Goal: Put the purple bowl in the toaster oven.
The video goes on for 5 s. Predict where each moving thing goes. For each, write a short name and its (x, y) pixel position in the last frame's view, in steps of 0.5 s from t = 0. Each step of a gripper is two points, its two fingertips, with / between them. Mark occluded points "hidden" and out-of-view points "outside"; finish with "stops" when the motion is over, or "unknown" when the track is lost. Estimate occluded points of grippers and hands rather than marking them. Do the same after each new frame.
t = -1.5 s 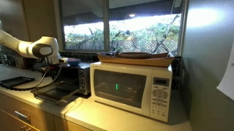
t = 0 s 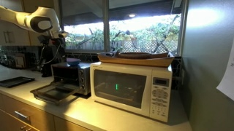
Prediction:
purple bowl: (73, 61) (73, 61) (73, 61) (73, 60) (72, 60) (71, 56) (68, 54) (58, 61) (53, 71) (55, 76) (62, 75)
gripper: (65, 59)/(61, 54) (68, 61)/(68, 57) (70, 60)/(71, 57) (71, 60)/(71, 59) (70, 61)/(71, 61) (72, 56)/(72, 55) (69, 54)/(69, 54) (63, 59)/(63, 59) (56, 72)/(56, 72) (59, 78)/(59, 78) (63, 78)/(63, 78)

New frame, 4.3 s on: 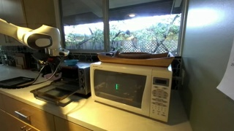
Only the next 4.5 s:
purple bowl: (52, 76) (59, 76) (66, 75) (69, 75) (70, 75) stops
gripper: (57, 77)/(57, 77) (61, 78)/(61, 78) (65, 77)/(65, 76) (66, 77)/(67, 77) (68, 77)/(68, 76) (69, 77)/(70, 76) (67, 80)/(70, 75) (68, 78)/(69, 70) (69, 75)/(68, 68) (64, 75)/(59, 69)

